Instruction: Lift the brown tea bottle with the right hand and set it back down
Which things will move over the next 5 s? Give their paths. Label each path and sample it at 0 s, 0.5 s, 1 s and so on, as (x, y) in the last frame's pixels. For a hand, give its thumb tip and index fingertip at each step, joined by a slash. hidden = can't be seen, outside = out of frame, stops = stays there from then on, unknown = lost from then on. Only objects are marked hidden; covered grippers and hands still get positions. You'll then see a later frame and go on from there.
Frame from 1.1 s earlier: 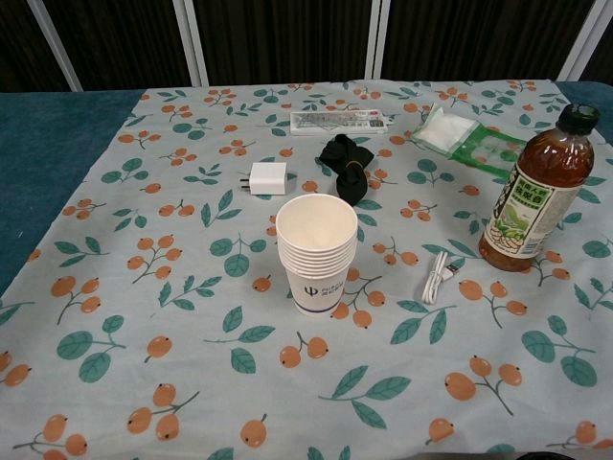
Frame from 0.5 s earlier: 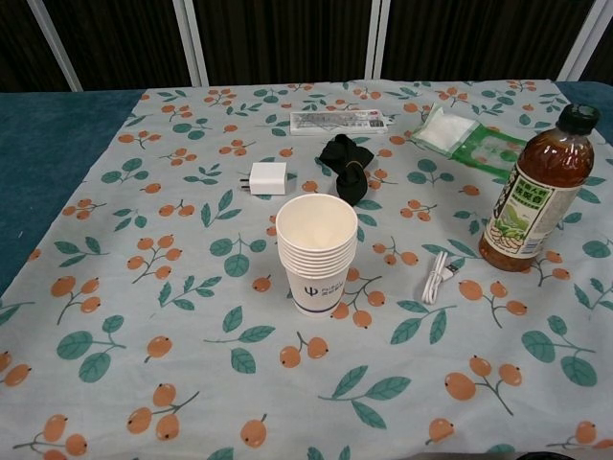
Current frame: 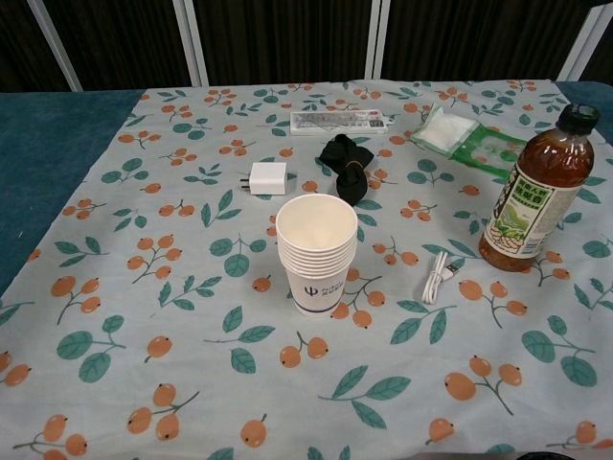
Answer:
brown tea bottle: (534, 195) (534, 195) (534, 195) (534, 195) (530, 190) (521, 179) (520, 132) (529, 60) (554, 32) (505, 11) hidden
right robot hand: outside outside (609, 194)/(598, 107) (555, 226)/(578, 140) (531, 215)/(553, 154) (515, 200)/(532, 152) (514, 155)/(527, 105) (524, 88)/(533, 29) (558, 70)/(567, 19) (498, 28)/(510, 0) outside

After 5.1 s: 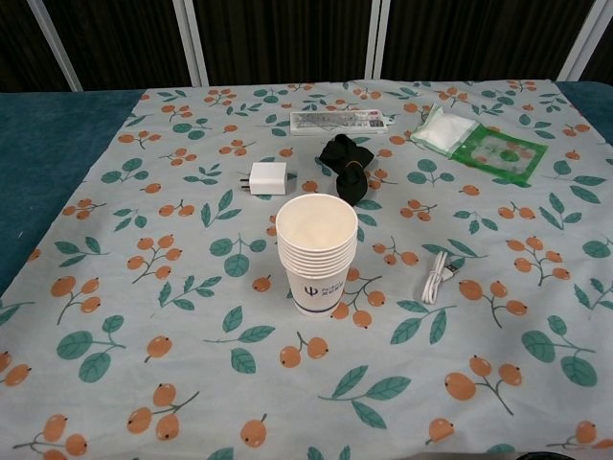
brown tea bottle: hidden (501, 4) (532, 41) (522, 24) (519, 13) (538, 33) (539, 78) (531, 123) (521, 158) (518, 180) (528, 187)
right robot hand: outside outside (533, 77)/(543, 19) (509, 34)/(525, 0) outside (548, 52)/(558, 10) (534, 91)/(551, 46) (519, 144)/(540, 96) (510, 178)/(529, 131) (505, 208)/(531, 146) (578, 192)/(582, 121)

